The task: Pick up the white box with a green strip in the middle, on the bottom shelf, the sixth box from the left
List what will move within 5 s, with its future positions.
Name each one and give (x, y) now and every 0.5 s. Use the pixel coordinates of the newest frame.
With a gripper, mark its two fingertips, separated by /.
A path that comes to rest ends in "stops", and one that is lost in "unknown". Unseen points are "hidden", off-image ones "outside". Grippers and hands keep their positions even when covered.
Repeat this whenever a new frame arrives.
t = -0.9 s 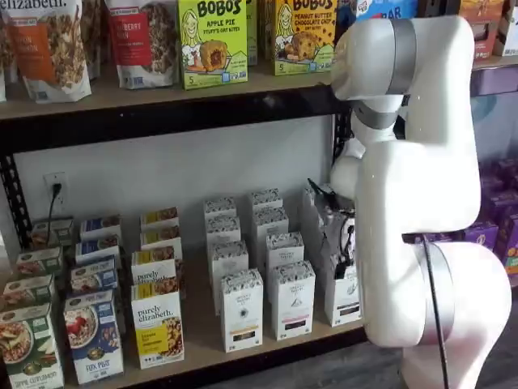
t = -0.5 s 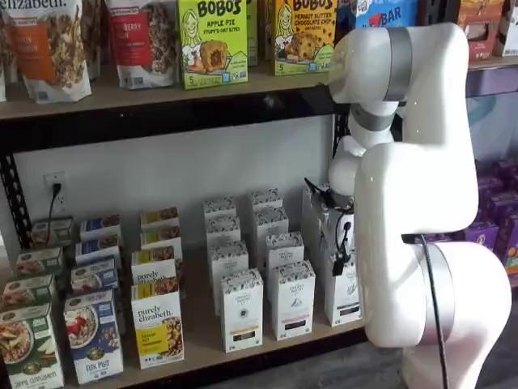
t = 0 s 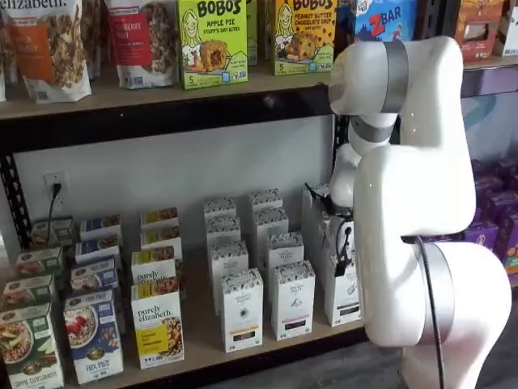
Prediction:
white box with green strip: (345, 288) (345, 288) (345, 288) (345, 288) (345, 288) (345, 288) (345, 289) (347, 291) (348, 296) (350, 307) (343, 307)
robot gripper: (338, 276)/(360, 270) (341, 279)/(355, 268) (344, 281)/(350, 267) (346, 282)/(346, 266) (346, 283)/(345, 267) (346, 283)/(344, 269) (346, 284)/(345, 270) (345, 285)/(346, 271) (346, 289)/(346, 276) (346, 298)/(348, 284) (340, 294)/(342, 281)

